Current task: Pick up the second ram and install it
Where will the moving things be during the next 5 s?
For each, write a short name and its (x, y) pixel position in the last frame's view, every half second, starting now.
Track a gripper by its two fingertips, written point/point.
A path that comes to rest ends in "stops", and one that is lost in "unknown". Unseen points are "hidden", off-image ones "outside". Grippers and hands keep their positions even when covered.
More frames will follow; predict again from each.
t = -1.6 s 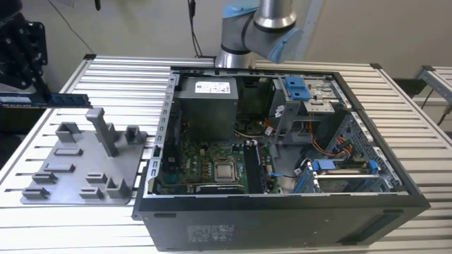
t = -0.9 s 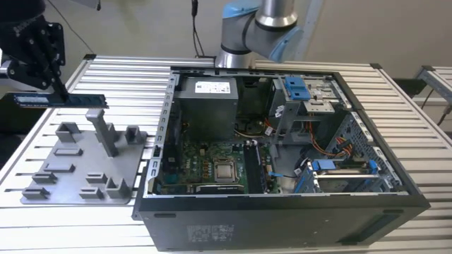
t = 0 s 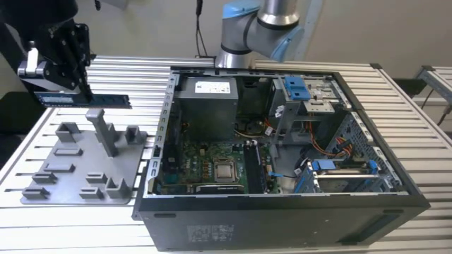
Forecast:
dark RAM stick with white label: (83, 100) (97, 101) (112, 101) (126, 101) (141, 101) (156, 101) (170, 101) (185, 102) (199, 101) (213, 101) (228, 101)
gripper: (81, 98)/(80, 100) (95, 97)/(94, 99) (110, 97)/(109, 99) (125, 96)/(124, 98) (140, 96)/(140, 98) (156, 95)/(155, 97) (171, 95)/(171, 97) (186, 94)/(186, 96) (201, 94)/(201, 96) (216, 93)/(216, 95) (230, 93)/(231, 95)

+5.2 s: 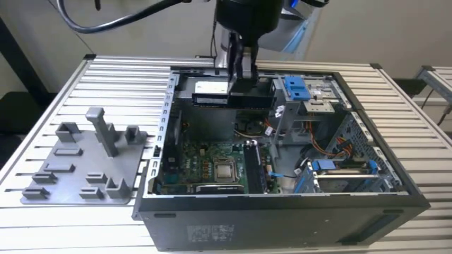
dark RAM stick with white label: (234, 102) (246, 102) (259, 102) (271, 102) (284, 102) (288, 103) (291, 103) (291, 102) (290, 102) (290, 101) (287, 97)
gripper: (236, 92)/(236, 94) (250, 92)/(251, 94) (264, 91)/(265, 93) (277, 91)/(278, 93) (290, 90)/(290, 92) (296, 90)/(296, 92) (296, 90)/(296, 92) (295, 90)/(296, 92) (295, 89)/(295, 91) (294, 88)/(295, 90) (292, 85)/(292, 87)

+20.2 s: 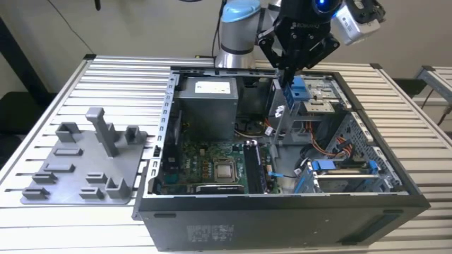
dark RAM stick with white label: (285, 84) (285, 88) (284, 93) (284, 97) (283, 102) (283, 106) (282, 109) (281, 113) (281, 117) (280, 120) (279, 123)
gripper: (291, 70)/(288, 70) (290, 73)/(288, 73) (290, 76)/(287, 77) (289, 81)/(287, 81) (289, 85)/(287, 85) (289, 89)/(287, 89) (289, 93)/(286, 93) (288, 96)/(286, 96) (287, 98)/(285, 99) (287, 101)/(285, 101) (287, 104)/(284, 104)

